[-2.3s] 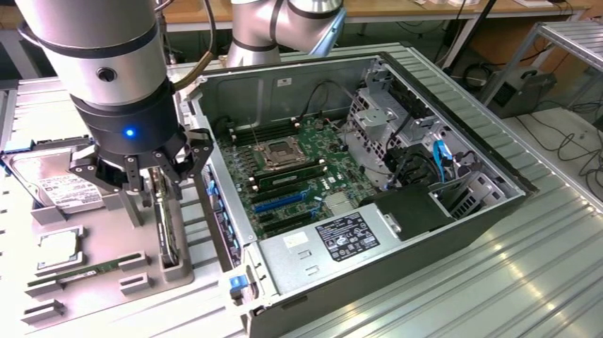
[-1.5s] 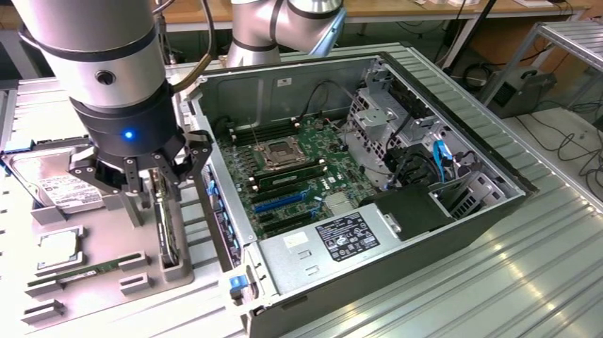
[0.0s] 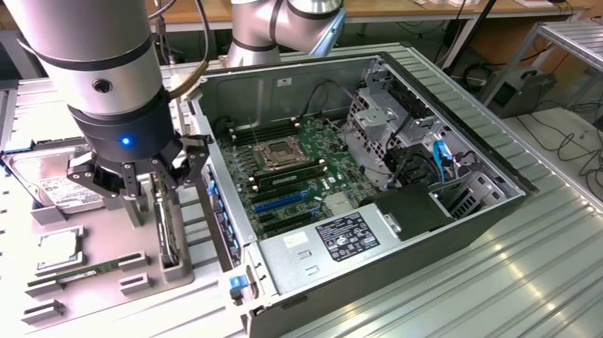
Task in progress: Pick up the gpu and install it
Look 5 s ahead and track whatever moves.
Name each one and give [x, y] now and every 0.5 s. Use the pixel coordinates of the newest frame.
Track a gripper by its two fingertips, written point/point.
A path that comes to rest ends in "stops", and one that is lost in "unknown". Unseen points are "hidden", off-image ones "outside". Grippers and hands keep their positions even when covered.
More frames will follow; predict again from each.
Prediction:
gripper: [175, 198]/[147, 204] [175, 199]/[147, 204] [175, 199]/[147, 205] [174, 200]/[147, 206] [174, 201]/[147, 207] [174, 202]/[147, 208] [174, 203]/[147, 208] [175, 208]/[148, 214] [174, 212]/[150, 218] stops

